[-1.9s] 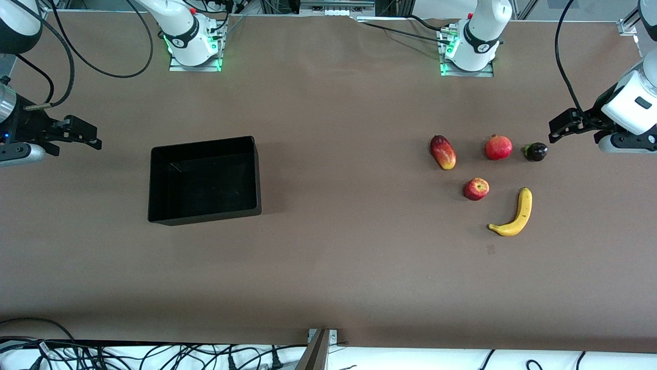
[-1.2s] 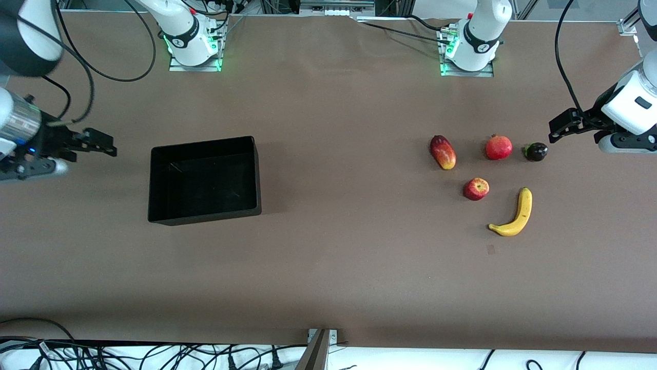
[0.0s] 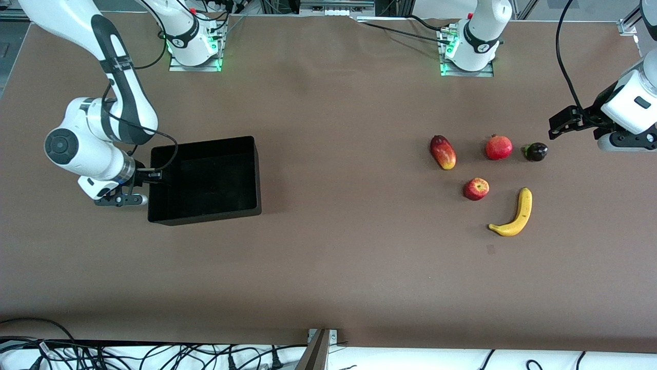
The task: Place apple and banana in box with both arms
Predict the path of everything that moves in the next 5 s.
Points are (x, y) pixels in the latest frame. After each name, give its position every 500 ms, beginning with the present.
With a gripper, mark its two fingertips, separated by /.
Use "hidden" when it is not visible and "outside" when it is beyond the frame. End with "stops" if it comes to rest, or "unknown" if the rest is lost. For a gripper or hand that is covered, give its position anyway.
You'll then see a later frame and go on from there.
black plastic box: (204, 180) (207, 180) (219, 187) (322, 177) (350, 180) (371, 184) (377, 185) stops
robot's right gripper: (141, 183)/(168, 182) (156, 183)/(162, 183) (163, 186)/(164, 186) (266, 166)/(267, 166) (323, 167)/(325, 167) (325, 171)/(331, 173) (283, 175)/(312, 181) (186, 156)/(222, 161) (91, 126)/(127, 127) (62, 114)/(100, 114) (57, 116)/(97, 117)

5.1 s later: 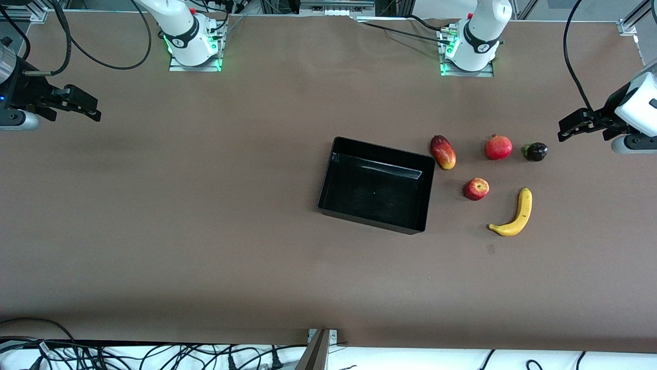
robot's left gripper: (561, 138)/(602, 137) (561, 138)/(602, 137) (561, 138)/(602, 137) (561, 138)/(602, 137) (561, 138)/(602, 137) (561, 137)/(602, 136) (562, 137)/(603, 136) (558, 137)/(599, 136) (519, 166)/(553, 166) (468, 192)/(497, 192) (468, 190)/(496, 191)
robot's right gripper: (57, 117)/(97, 117) (63, 123)/(102, 124) (58, 135)/(98, 135) stops

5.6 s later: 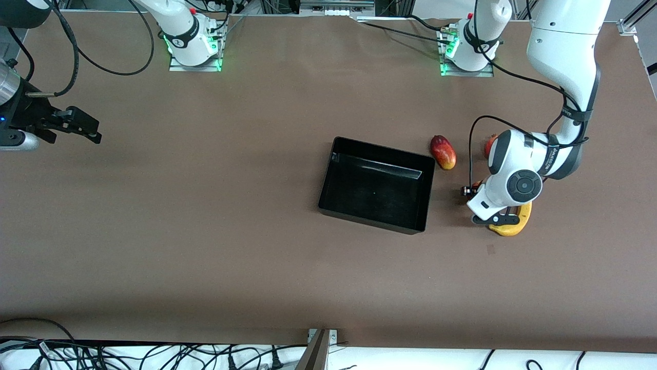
red apple: (476, 189) (456, 182) hidden hidden hidden (353, 168) stops
robot's left gripper: (469, 193)/(489, 193) (455, 189)/(480, 189) (394, 175)/(415, 172) (355, 171)/(375, 166) (344, 169)/(363, 163) (348, 175)/(374, 166) (417, 184)/(447, 178) (479, 195)/(511, 199) (497, 199)/(525, 210) (508, 209)/(535, 223) (519, 216)/(529, 222)

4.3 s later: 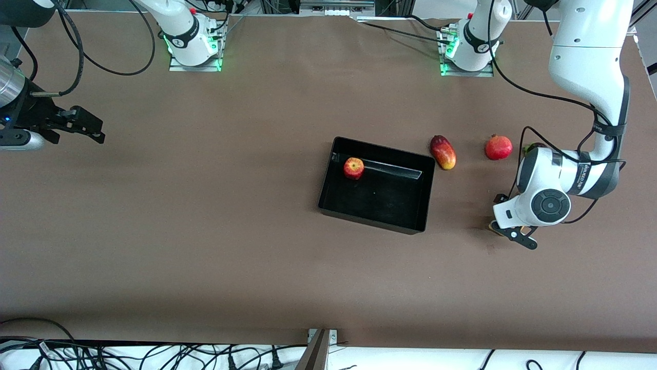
yellow banana: (515, 216) (515, 216) (514, 216) (482, 204) (413, 189) (397, 192) (392, 195) stops
robot's left gripper: (504, 204)/(532, 217) (516, 214)/(534, 224) (517, 218)/(526, 223) (484, 206)/(494, 212) (412, 185)/(423, 188) (398, 187)/(408, 190) (393, 191)/(403, 194) (399, 195)/(425, 202) (461, 188)/(499, 192) (523, 159)/(566, 157) (531, 131)/(571, 129)

